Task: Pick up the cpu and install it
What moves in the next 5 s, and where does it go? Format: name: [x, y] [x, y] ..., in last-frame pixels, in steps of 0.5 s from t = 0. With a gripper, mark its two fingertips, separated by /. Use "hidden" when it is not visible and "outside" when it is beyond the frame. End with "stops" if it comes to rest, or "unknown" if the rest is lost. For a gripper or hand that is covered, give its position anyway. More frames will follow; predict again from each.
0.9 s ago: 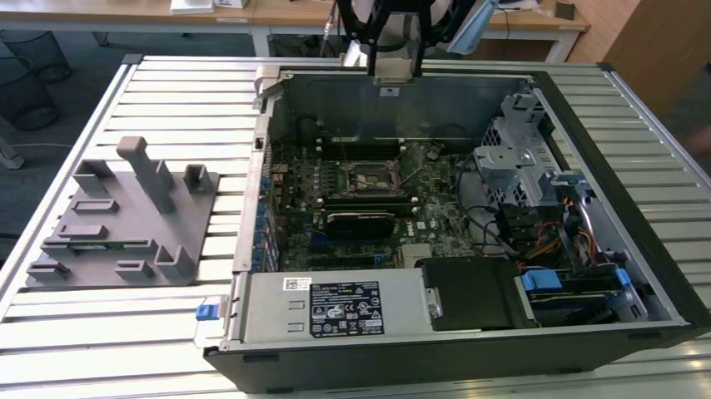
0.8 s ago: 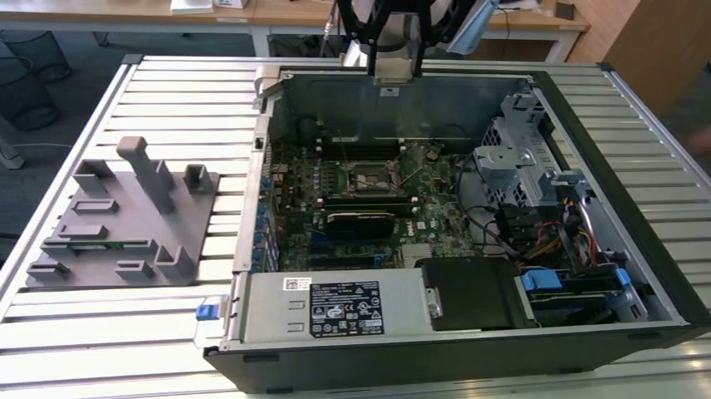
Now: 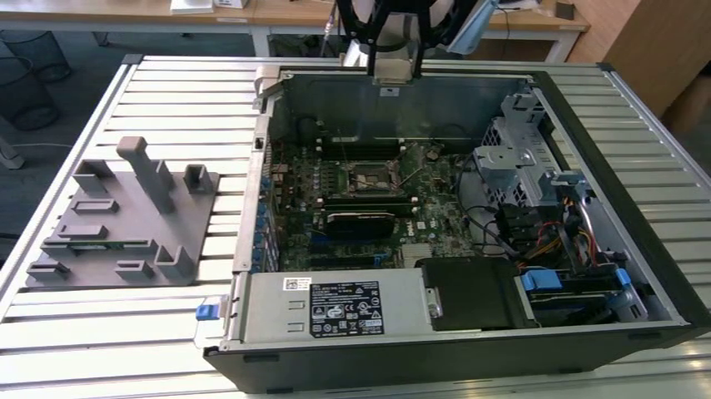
gripper: [408, 90]/[371, 89] [408, 91]/[371, 89] [408, 92]/[371, 89] [408, 93]/[372, 89] [408, 94]/[372, 88] [408, 95]/[372, 88] [408, 96]/[373, 88] [407, 99]/[373, 89] [407, 101]/[374, 89] stops

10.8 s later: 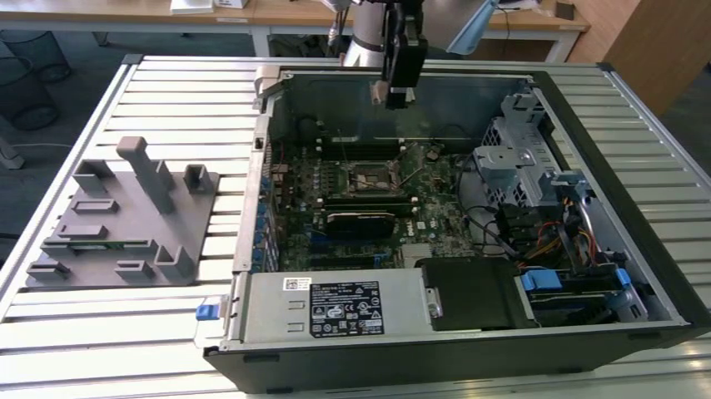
silver square CPU: [392, 93] [392, 95] [392, 96] [392, 98] [391, 99] [391, 102] [390, 105] [389, 110] stops
gripper: [392, 122]/[388, 99] [393, 122]/[386, 100] [393, 123]/[386, 101] [393, 124]/[386, 102] [393, 126]/[386, 104] [393, 128]/[386, 106] [393, 131]/[384, 109] [392, 135]/[383, 113] [391, 136]/[383, 114] stops

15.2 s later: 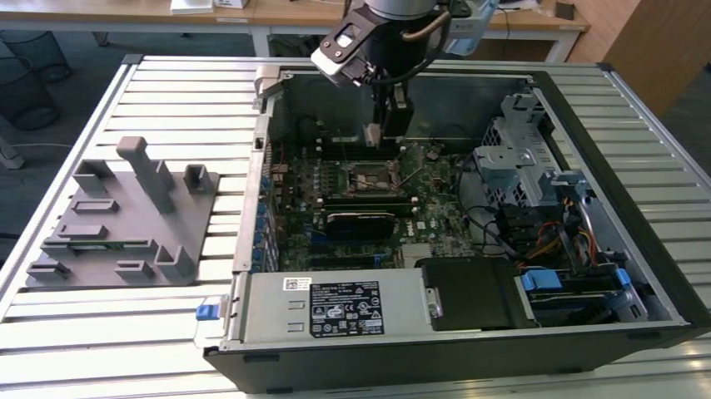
silver square CPU: [383, 135] [382, 135] [382, 136] [381, 136] [381, 139] [380, 143] [380, 146] [379, 148] [379, 150] stops
gripper: [385, 159]/[379, 138] [384, 159]/[379, 138] [383, 158]/[378, 137] [383, 159]/[377, 138] [382, 161]/[376, 141] [380, 165]/[376, 145] [379, 170]/[375, 149] [379, 171]/[375, 151] [379, 173]/[375, 152] [379, 175]/[375, 155] [378, 179]/[374, 158]

